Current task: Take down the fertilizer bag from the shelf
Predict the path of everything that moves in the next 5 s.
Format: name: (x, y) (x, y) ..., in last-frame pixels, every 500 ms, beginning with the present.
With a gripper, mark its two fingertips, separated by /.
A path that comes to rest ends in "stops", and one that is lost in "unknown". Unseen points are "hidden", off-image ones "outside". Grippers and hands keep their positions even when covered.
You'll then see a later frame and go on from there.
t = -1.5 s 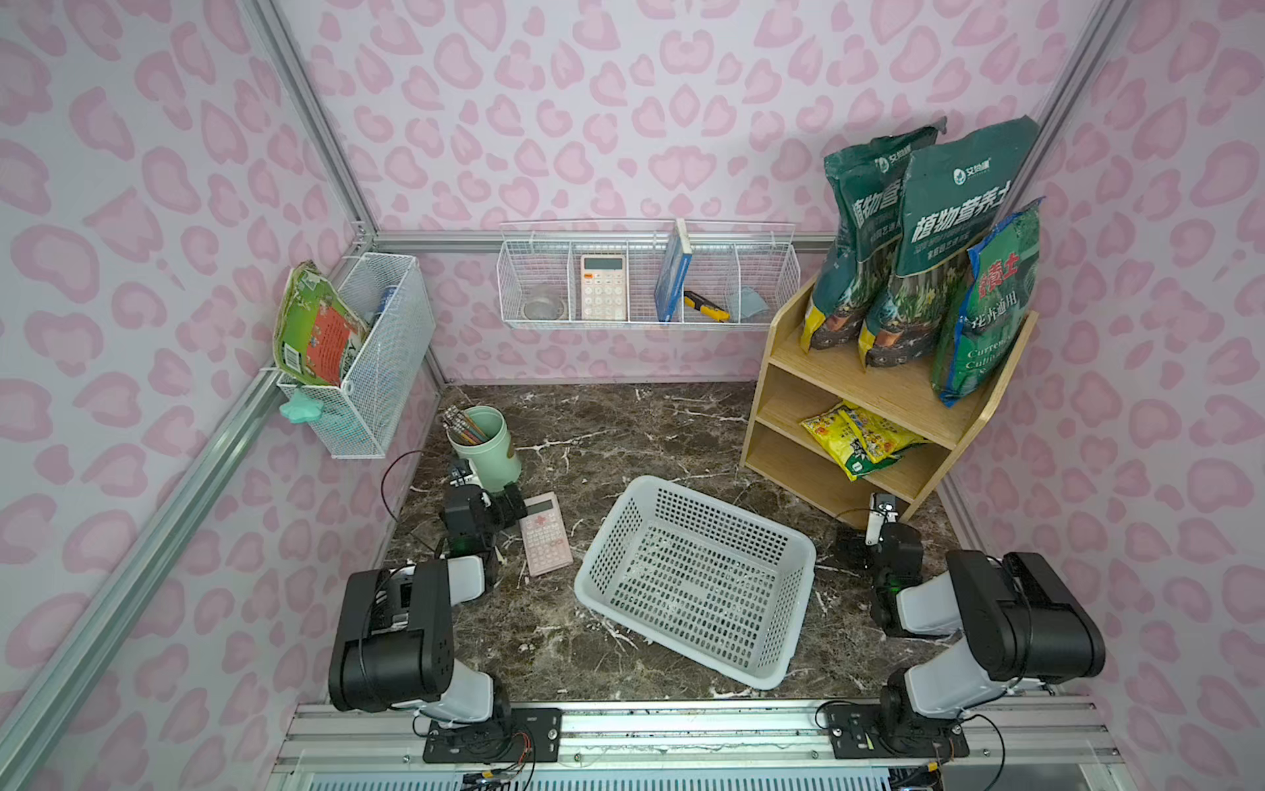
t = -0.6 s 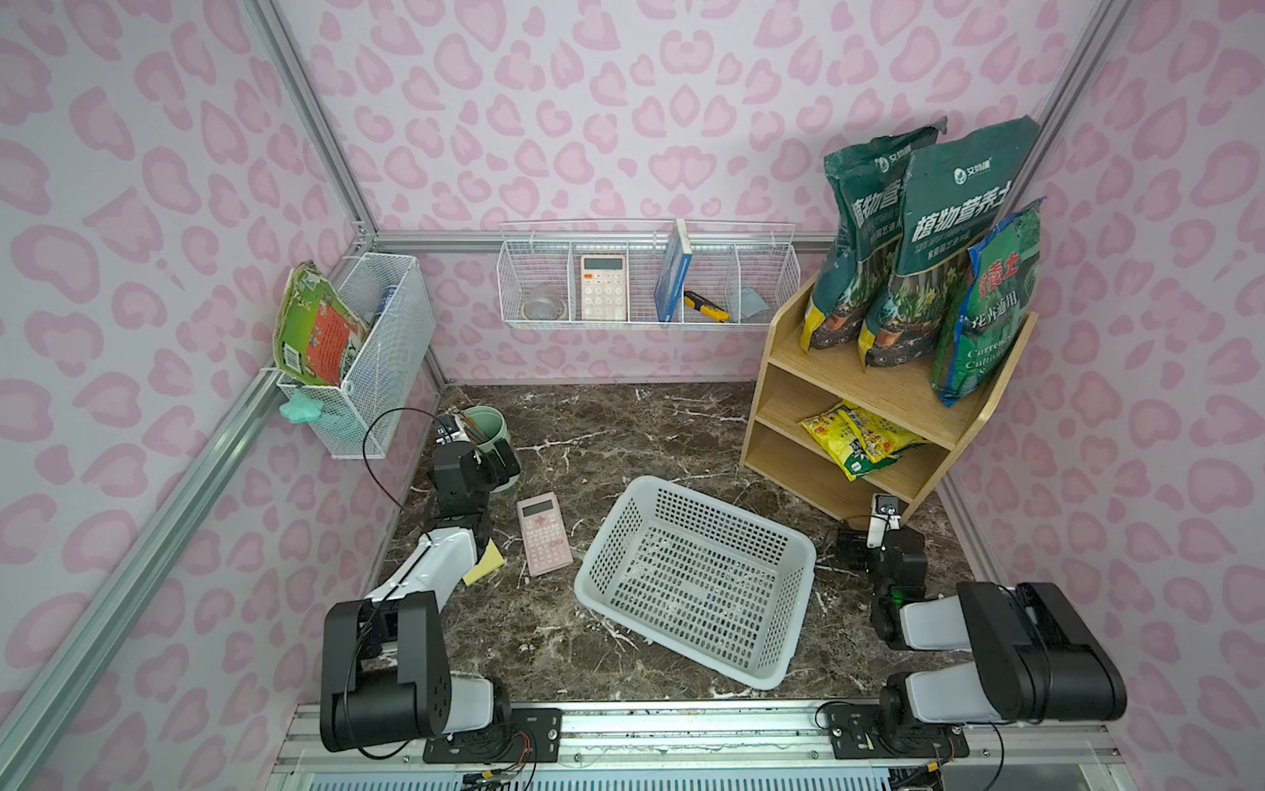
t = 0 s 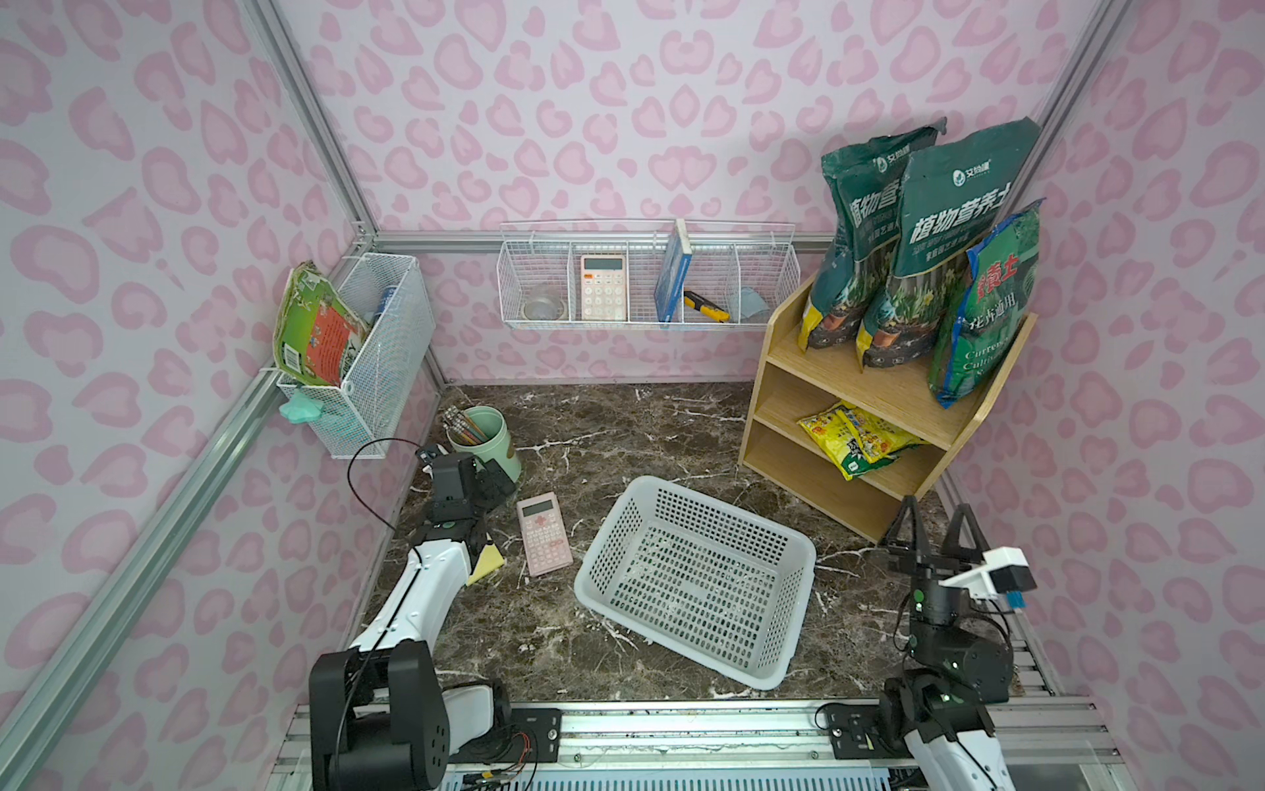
small green fertilizer bag with blue edges: (982, 307) (982, 307) (982, 307) (982, 307) (982, 307) (982, 308) (941, 356) (854, 409) (755, 445) (695, 474) (650, 488)
left gripper: (494, 461)/(512, 484) (498, 464)/(515, 488) (502, 467)/(519, 491) (506, 471)/(522, 494) (507, 465)/(523, 490) (508, 461)/(524, 486) (499, 420)/(520, 448) (479, 411)/(502, 440) (470, 419)/(492, 450) (462, 423)/(484, 454) (455, 425)/(477, 457)
right gripper: (909, 496)/(965, 504) (915, 440)/(960, 437) (920, 384)/(955, 370) (925, 328)/(951, 303) (937, 324)/(963, 300) (951, 320)/(974, 301) (932, 361)/(949, 345) (858, 420)/(873, 404) (763, 464)/(775, 450) (689, 492)/(701, 483) (638, 499)/(651, 491)

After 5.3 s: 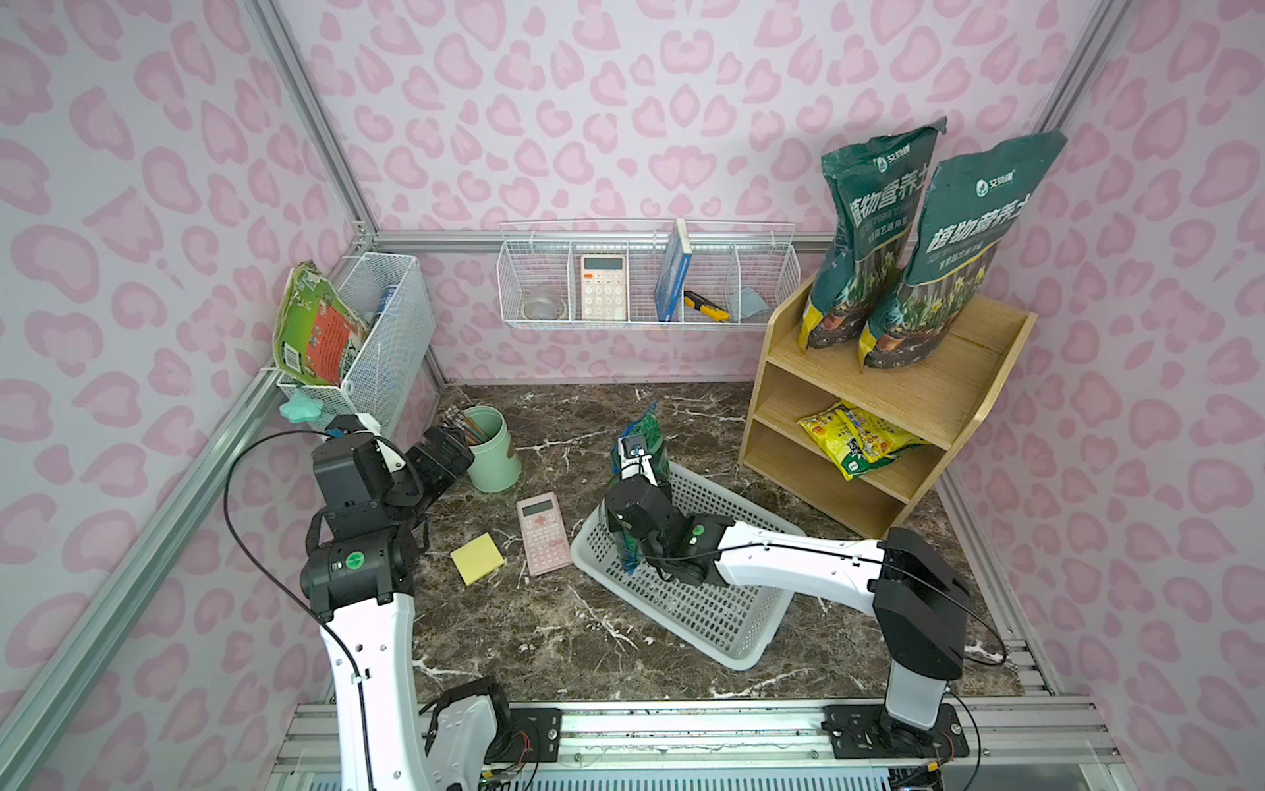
large dark green soil bag: (955, 251) (955, 251) (955, 251) (955, 251) (947, 255) (933, 261) (820, 330) (739, 412) (690, 476) (674, 491) (666, 491)
left gripper: (449, 425)/(472, 457) (450, 431)/(475, 462) (472, 430)/(499, 456) (501, 428)/(531, 446) (510, 429)/(542, 442) (510, 429)/(542, 441) (495, 435)/(527, 447) stops
right gripper: (619, 502)/(635, 494) (612, 459)/(638, 455) (718, 363)/(752, 353) (849, 279)/(887, 267) (882, 277)/(914, 270) (885, 303)/(905, 295) (798, 384)/(821, 378) (734, 461)/(754, 454) (688, 498)/(708, 490) (670, 502)/(690, 496) (659, 502)/(680, 499)

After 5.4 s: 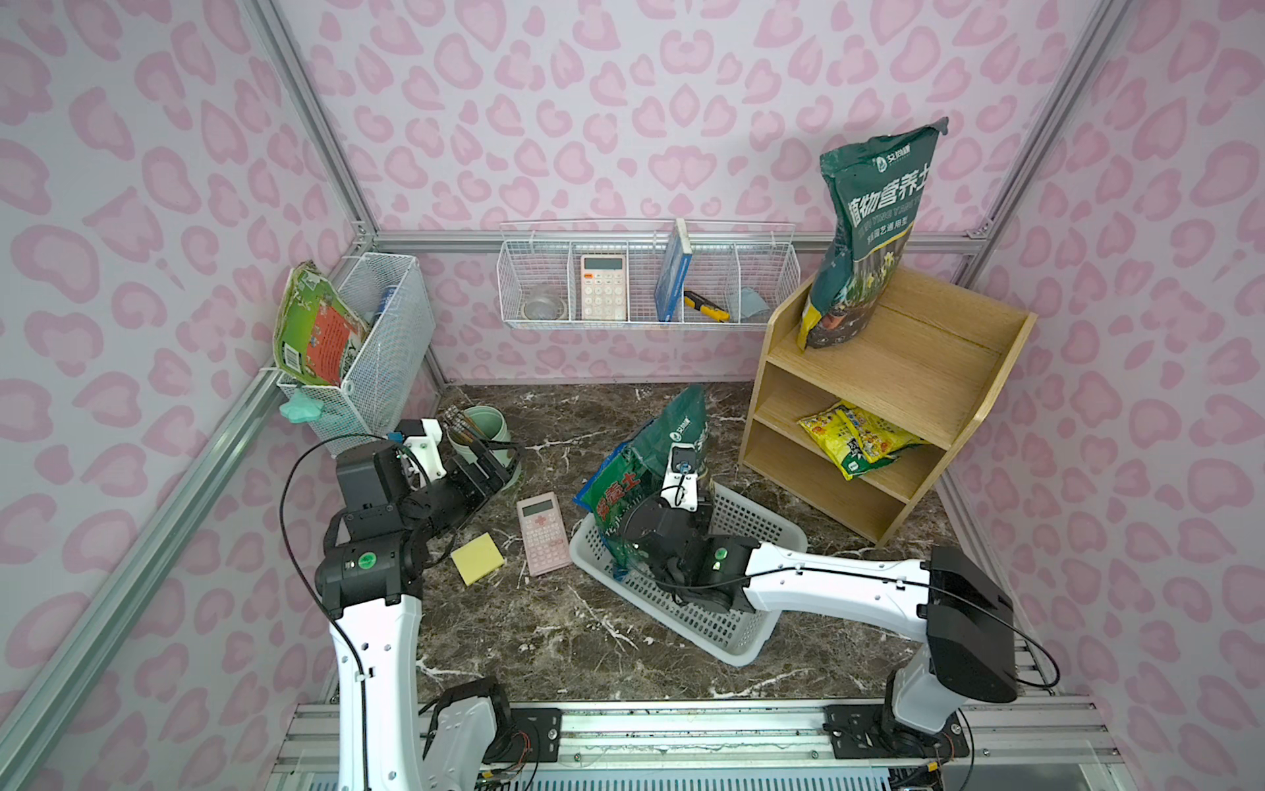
large dark green soil bag: (662, 492) (650, 496) (677, 511) (713, 544) (708, 544) (717, 542) (732, 537) (702, 527) (654, 506) (673, 509) (689, 509)
right gripper: (650, 508)/(674, 506) (598, 510)/(664, 517) (618, 495)/(696, 488) (716, 432)/(748, 419) (721, 487)/(740, 467) (732, 497)/(740, 478) (747, 485)/(754, 469) (679, 457)/(690, 446) (630, 429)/(642, 421) (639, 418)/(660, 403) (676, 382)/(702, 357)

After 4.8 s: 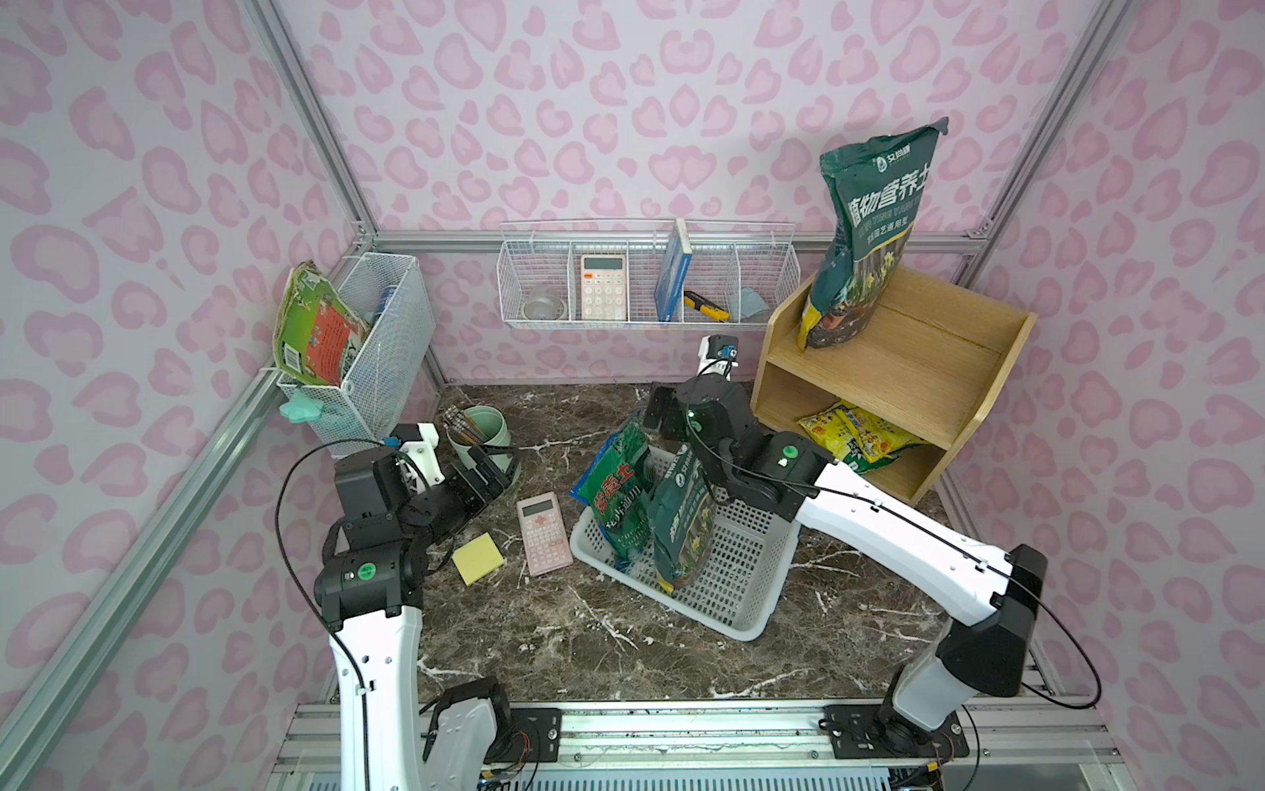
large dark green soil bag: (686, 510) (694, 508) (694, 508) (694, 508) (694, 508) (693, 508) (689, 508) (679, 506) (647, 495) (640, 491) (660, 497)
large dark green soil bag: (866, 231) (866, 231) (866, 232) (865, 235) (828, 267) (794, 358) (745, 456) (732, 481) (713, 495) (704, 502) (721, 509)
left gripper: (486, 445)/(518, 457) (489, 447)/(521, 459) (533, 455)/(569, 469) (530, 457)/(565, 469) (530, 455)/(565, 466) (528, 451)/(565, 463) (525, 451)/(563, 463) (524, 453)/(561, 465) stops
right gripper: (644, 411)/(672, 392) (737, 324)/(763, 291) (785, 234)/(876, 243) (816, 244)/(857, 239) (788, 283)/(815, 275) (778, 401)/(802, 395) (745, 493)/(767, 487) (732, 505)/(754, 499) (705, 508)/(727, 502) (697, 529)/(719, 523) (733, 537)/(751, 528)

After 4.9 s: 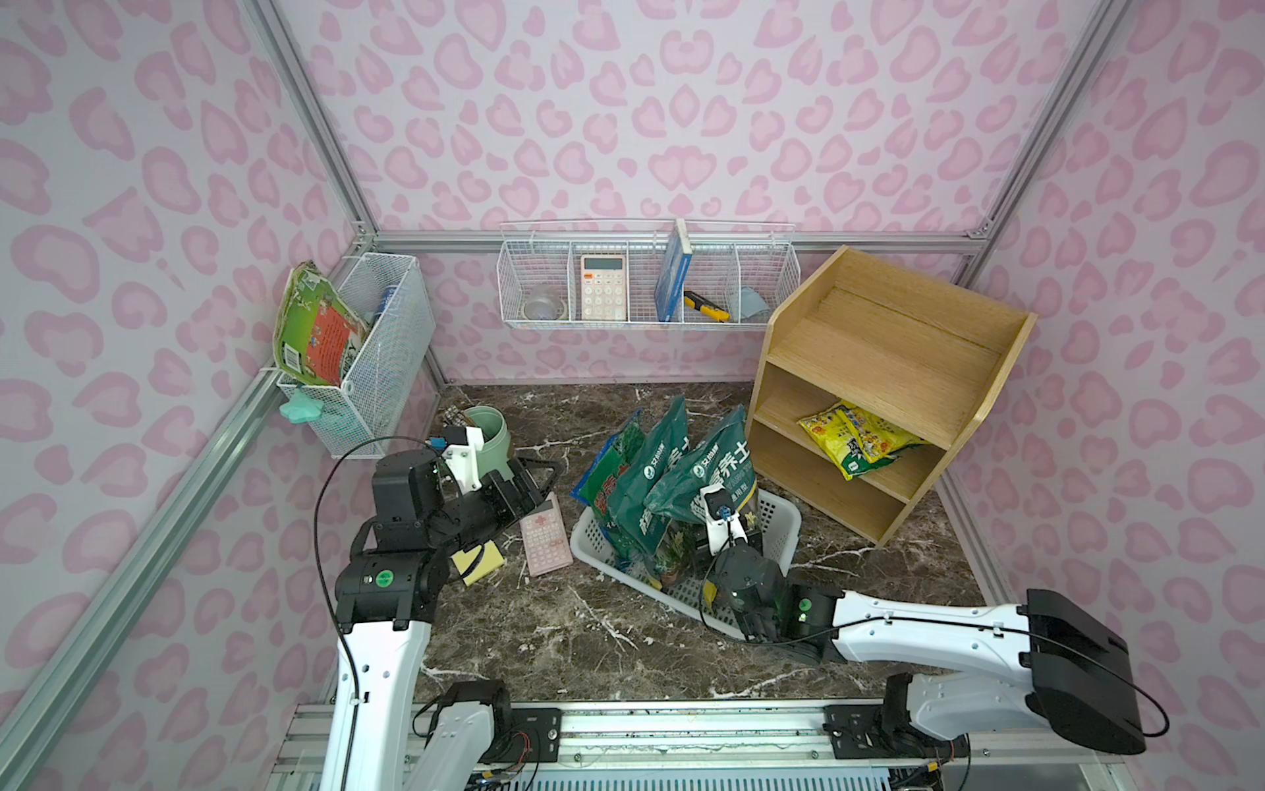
large dark green soil bag: (652, 494) (690, 506) (672, 500) (660, 496) (663, 496) (666, 497) (636, 490) (613, 488) (642, 495) (663, 501) (665, 502)
large dark green soil bag: (712, 508) (759, 512) (741, 513) (725, 509) (727, 501) (726, 501) (701, 503) (689, 502) (710, 502) (746, 512) (737, 514)
right gripper: (719, 542)/(739, 534) (787, 520)/(798, 506) (753, 535)/(770, 524) (725, 531)/(744, 524) (723, 516)/(744, 513) (721, 531)/(743, 528) (674, 539)/(696, 535) (644, 538)/(671, 531) (686, 533)/(706, 520) (761, 516)/(774, 502) (746, 520)/(760, 506)

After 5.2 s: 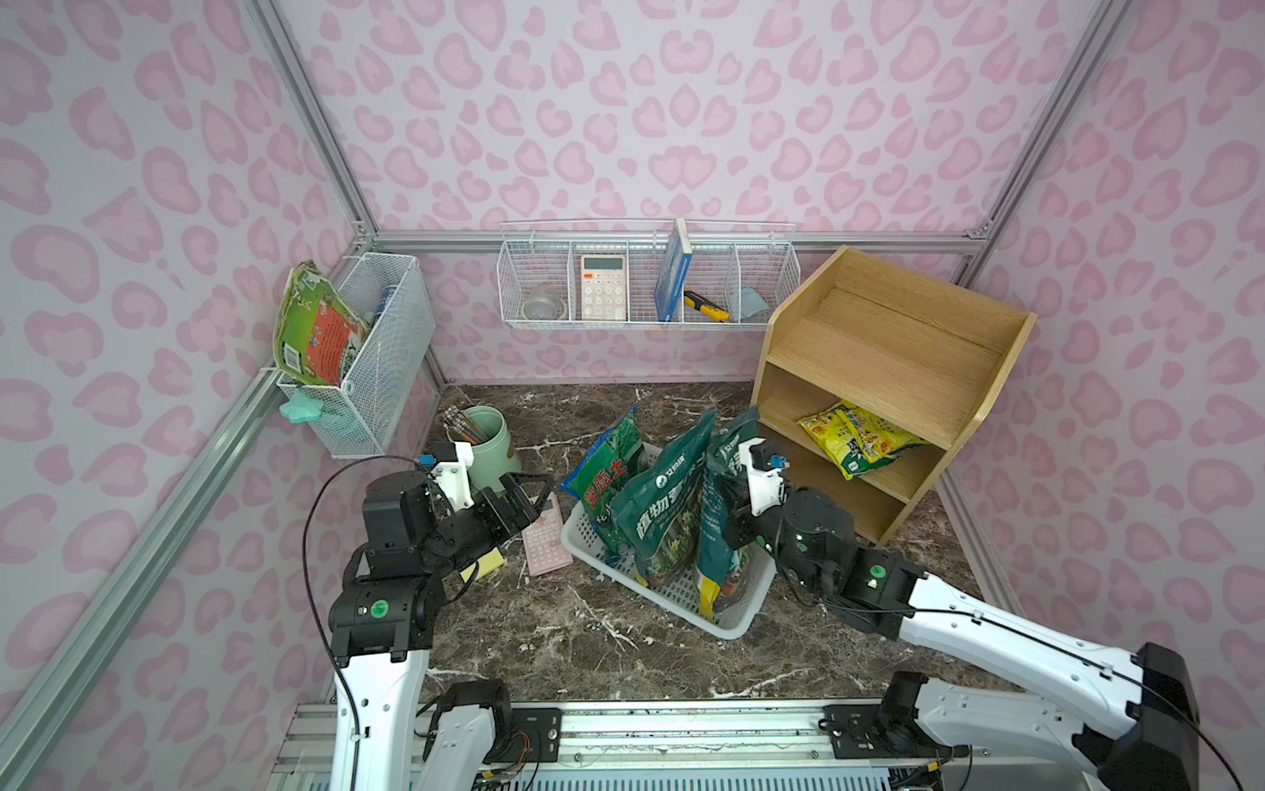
large dark green soil bag: (664, 502) (632, 490) (631, 490) (632, 491) (641, 496) (651, 500) (654, 500) (657, 503) (657, 504) (646, 501) (621, 492)
large dark green soil bag: (729, 514) (700, 510) (699, 511) (701, 512) (714, 512) (725, 512) (722, 514) (732, 507) (741, 502) (727, 503) (690, 484)
left gripper: (514, 473)/(551, 481) (567, 473)/(577, 494) (627, 456)/(635, 478) (674, 437)/(681, 459) (676, 414)/(681, 435) (695, 415)/(696, 434) (704, 455)/(697, 479) (725, 449)/(718, 471) (742, 449)/(736, 460) (724, 456)/(718, 466) (677, 444)/(670, 455)
right gripper: (731, 524)/(745, 510) (678, 528)/(694, 516) (675, 531)/(690, 518) (676, 532)/(693, 517) (699, 521)/(716, 505) (717, 517)/(733, 504) (704, 520)/(723, 511) (746, 513)/(774, 494) (815, 489)/(856, 479) (783, 491)/(823, 483) (714, 508)/(745, 492)

